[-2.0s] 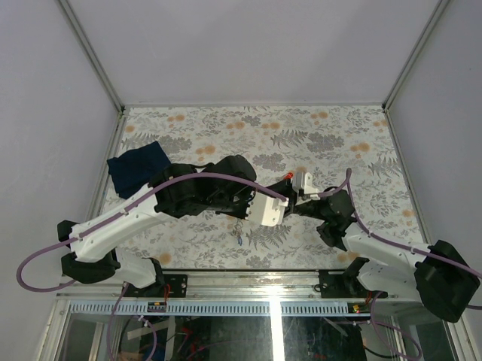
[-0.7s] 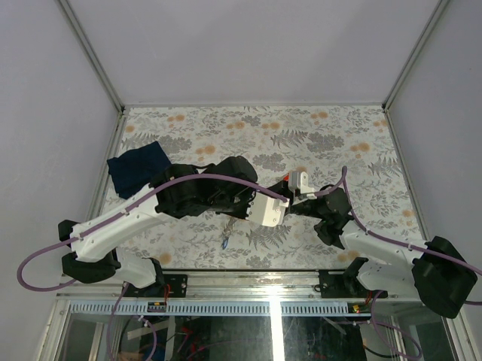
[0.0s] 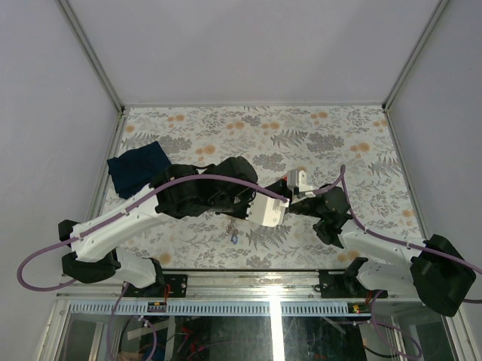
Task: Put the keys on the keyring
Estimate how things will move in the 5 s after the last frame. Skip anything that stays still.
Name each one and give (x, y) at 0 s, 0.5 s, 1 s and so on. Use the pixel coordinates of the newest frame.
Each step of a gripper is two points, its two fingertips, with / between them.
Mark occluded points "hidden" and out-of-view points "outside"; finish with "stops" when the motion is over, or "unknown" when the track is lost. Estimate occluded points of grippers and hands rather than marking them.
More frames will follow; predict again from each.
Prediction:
red-handled keyring with tagged keys: (235, 215) (234, 214) (234, 213) (234, 213) (231, 206) (239, 201) (247, 204) (256, 208) (261, 210) stops
robot's left gripper: (241, 196)/(241, 197) (241, 195)/(241, 195) (241, 194)/(241, 195) (240, 194)/(240, 194) (241, 192)/(241, 193) (244, 189)/(244, 192) (242, 194)/(242, 201) (257, 201)/(258, 210) (261, 203)/(262, 213) (262, 204)/(262, 210) (264, 205)/(265, 209)
robot's right gripper: (241, 201)/(242, 196) (241, 201)/(242, 194) (242, 200)/(242, 194) (241, 198)/(241, 193) (241, 194)/(241, 194) (245, 192)/(245, 192) (257, 201)/(257, 201) (263, 204)/(263, 204) stops

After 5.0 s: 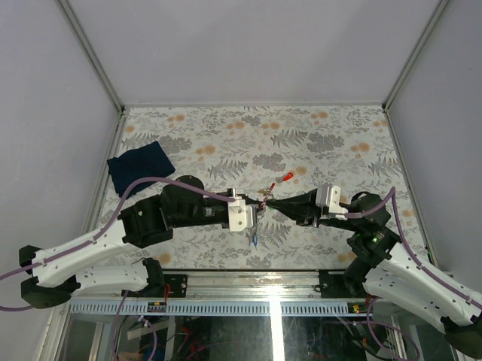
robot's left gripper: (264, 205)/(265, 209) (266, 204)/(266, 205) (267, 205)/(267, 206) (269, 205)/(269, 206) (269, 206)/(269, 206) (270, 200)/(270, 201) (271, 200)/(271, 200) (271, 199)/(271, 200) (271, 201)/(271, 202) stops
robot's right gripper: (266, 202)/(266, 202) (271, 206)/(272, 201) (278, 212)/(280, 204) (273, 212)/(275, 204) (273, 208)/(275, 201) (278, 212)/(280, 203) (271, 208)/(273, 200) (271, 205)/(273, 198) (271, 205)/(273, 197) (271, 206)/(272, 201) (269, 205)/(270, 204)

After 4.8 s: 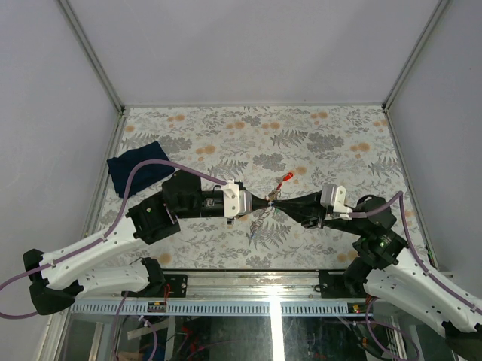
red-handled keyring with tagged keys: (269, 204) (270, 205) (271, 213) (272, 215) (273, 214) (274, 215) (277, 216) (277, 213) (274, 210) stops
robot's right gripper: (270, 203)/(271, 203) (269, 206)/(269, 206) (271, 207)/(271, 207) (274, 208)/(274, 208) (275, 207)/(275, 207) (276, 209)/(276, 209) (277, 212)/(277, 209) (278, 213)/(278, 208) (274, 207)/(275, 202) (270, 204)/(271, 199) (271, 200)/(271, 200)

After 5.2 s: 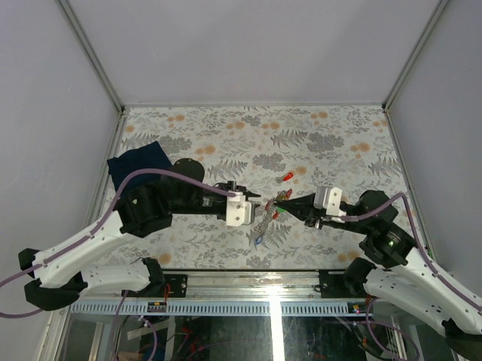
red-handled keyring with tagged keys: (274, 210) (273, 207) (273, 202) (274, 202) (274, 204) (275, 206) (275, 205) (274, 202) (273, 198) (275, 193) (276, 189)
robot's left gripper: (262, 198)/(261, 205) (265, 195)/(265, 203) (266, 192)/(267, 200) (269, 191)/(270, 201) (271, 193)/(272, 203) (271, 198)/(271, 203) (273, 200)/(273, 201) (275, 198)/(275, 200) (270, 192)/(271, 198) (245, 164)/(252, 182) (247, 170)/(252, 188)
robot's right gripper: (274, 202)/(274, 202) (272, 203)/(272, 203) (278, 194)/(278, 194) (278, 195)/(278, 195) (277, 199)/(277, 199) (277, 199)/(277, 199) (278, 197)/(278, 197) (277, 190)/(277, 190) (274, 189)/(274, 189) (276, 181)/(276, 181) (278, 180)/(278, 180)

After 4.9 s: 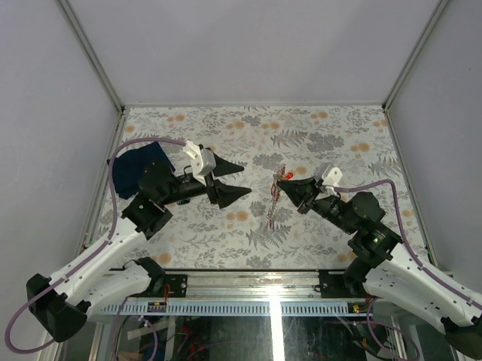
red-handled keyring with tagged keys: (276, 190) (276, 185) (278, 177) (280, 175) (280, 174) (280, 175) (280, 175) (280, 174) (278, 175) (275, 178) (274, 181)
robot's left gripper: (244, 168)/(251, 186) (260, 175)/(265, 193) (275, 183)/(283, 197) (276, 178)/(285, 187) (276, 175)/(283, 183) (267, 177)/(277, 190) (262, 180)/(272, 196) (274, 179)/(285, 196) (275, 175)/(282, 184) (275, 176)/(276, 178) (270, 181)/(271, 183)
robot's right gripper: (278, 181)/(278, 181) (278, 176)/(278, 176) (280, 166)/(280, 166) (279, 167)/(279, 167) (279, 166)/(279, 166) (280, 166)/(280, 166) (283, 163)/(283, 163) (282, 163)/(282, 163) (280, 164)/(280, 164) (281, 166)/(281, 166) (281, 170)/(281, 169)

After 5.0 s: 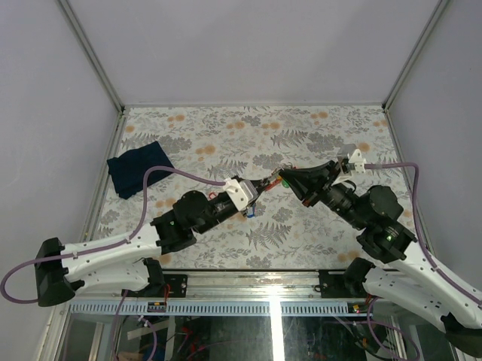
red-handled keyring with tagged keys: (273, 181) (274, 186) (272, 184) (272, 173) stops
robot's left gripper: (270, 181)/(271, 183) (269, 189)/(270, 190) (265, 185)/(266, 187) (264, 173)/(265, 175) stops
robot's right gripper: (281, 170)/(282, 169) (290, 166)/(292, 164) (292, 189)/(295, 183) (280, 194)/(282, 186) (271, 188)/(275, 177) (268, 180)/(270, 174) (266, 178)/(268, 172) (265, 182)/(267, 175) stops

